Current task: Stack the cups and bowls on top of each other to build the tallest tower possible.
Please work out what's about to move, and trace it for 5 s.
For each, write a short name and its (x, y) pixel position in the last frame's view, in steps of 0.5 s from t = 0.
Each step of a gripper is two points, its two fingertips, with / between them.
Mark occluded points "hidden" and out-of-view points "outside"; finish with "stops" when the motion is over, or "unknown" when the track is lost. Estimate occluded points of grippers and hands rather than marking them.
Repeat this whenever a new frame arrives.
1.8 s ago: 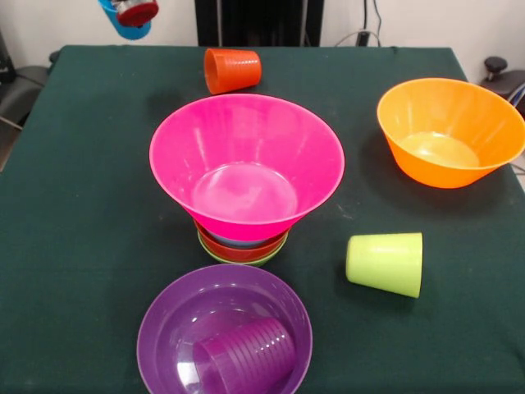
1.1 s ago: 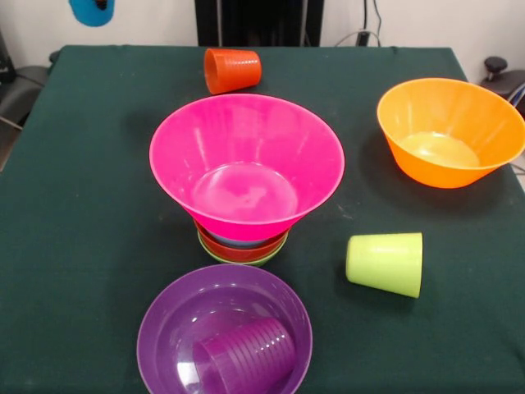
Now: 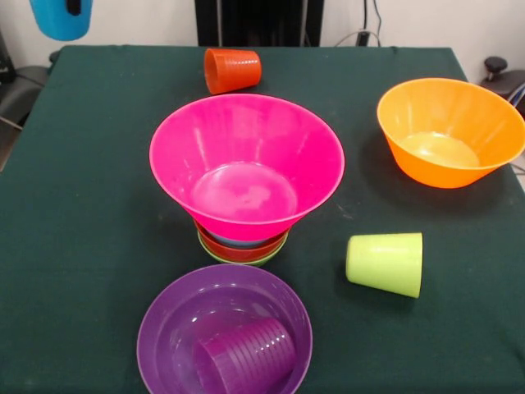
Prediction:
blue plastic cup: (59, 5) (98, 32) (155, 78) (205, 97) (254, 103) (268, 119) (262, 152) (252, 159) (263, 146) (272, 139) (266, 140)
red and black robot gripper: (74, 15)/(71, 7) (120, 52)/(117, 43) (182, 105)/(177, 96) (232, 127)/(227, 118) (279, 136)/(274, 127) (291, 155)/(286, 146) (283, 189)/(278, 180) (271, 195)/(266, 186) (280, 183)/(275, 174) (289, 175)/(283, 167) (284, 175)/(278, 167)

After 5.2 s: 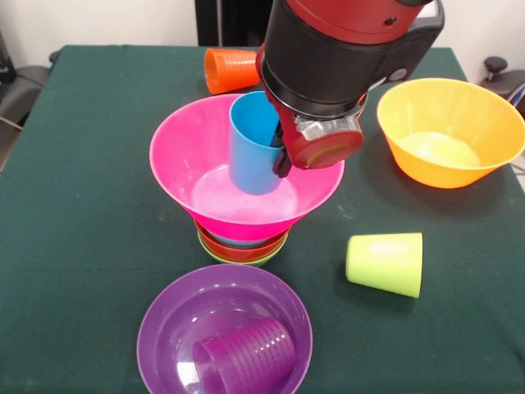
blue plastic cup: (262, 141) (256, 148) (247, 162) (242, 166) (241, 162) (240, 160) (240, 160) (241, 162) (239, 169) (240, 172) (244, 172)
red and black robot gripper: (279, 176)/(273, 167) (272, 182)/(267, 174) (262, 194)/(257, 186) (255, 198)/(250, 190) (253, 195)/(249, 186) (251, 192)/(247, 184) (250, 193)/(245, 185) (251, 196)/(247, 187) (249, 201)/(245, 193) (251, 204)/(247, 196) (255, 204)/(250, 196)

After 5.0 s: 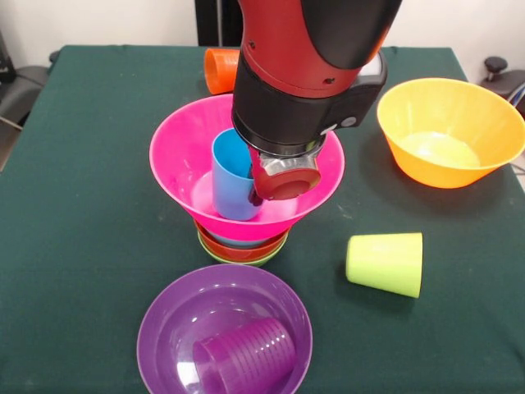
blue plastic cup: (244, 172) (246, 172) (249, 173) stops
red and black robot gripper: (255, 204)/(250, 196) (257, 205)/(252, 196) (260, 205)/(255, 197) (264, 206)/(259, 198) (266, 207)/(261, 199) (266, 207)/(261, 199) (267, 207)/(261, 199) (267, 208)/(261, 197) (270, 213)/(259, 184) (278, 215)/(264, 171) (281, 198)/(267, 153)

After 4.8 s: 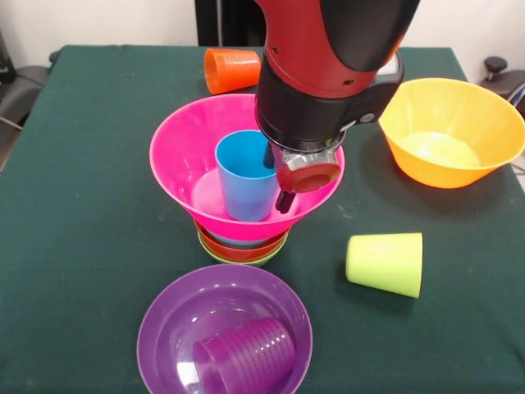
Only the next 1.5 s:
red and black robot gripper: (282, 212)/(268, 167) (279, 183)/(265, 138) (269, 127)/(255, 82) (210, 41)/(202, 18)

